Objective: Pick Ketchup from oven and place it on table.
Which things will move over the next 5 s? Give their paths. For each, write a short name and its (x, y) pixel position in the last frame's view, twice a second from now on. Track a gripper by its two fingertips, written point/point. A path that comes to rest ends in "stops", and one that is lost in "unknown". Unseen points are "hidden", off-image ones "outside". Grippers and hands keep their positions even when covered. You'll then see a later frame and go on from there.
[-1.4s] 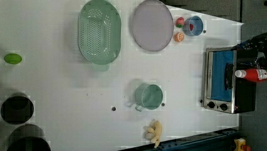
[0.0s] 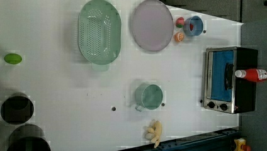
red ketchup bottle: (255, 75) (255, 75) (255, 75) (254, 75) (258, 72) (252, 52) (207, 63) (180, 74) (172, 82) stops
robot gripper: outside outside (260, 71)/(258, 88) (255, 69)/(255, 82) outside (253, 40)/(262, 55) (209, 53)/(218, 65) (181, 65)/(190, 76) (171, 73)/(180, 82) (176, 63)/(185, 77) (204, 53)/(215, 69)

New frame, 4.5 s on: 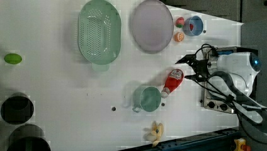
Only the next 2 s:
robot gripper: (175, 63)/(184, 77) (202, 54)/(212, 69) (254, 30)/(262, 52) outside (238, 39)/(247, 59)

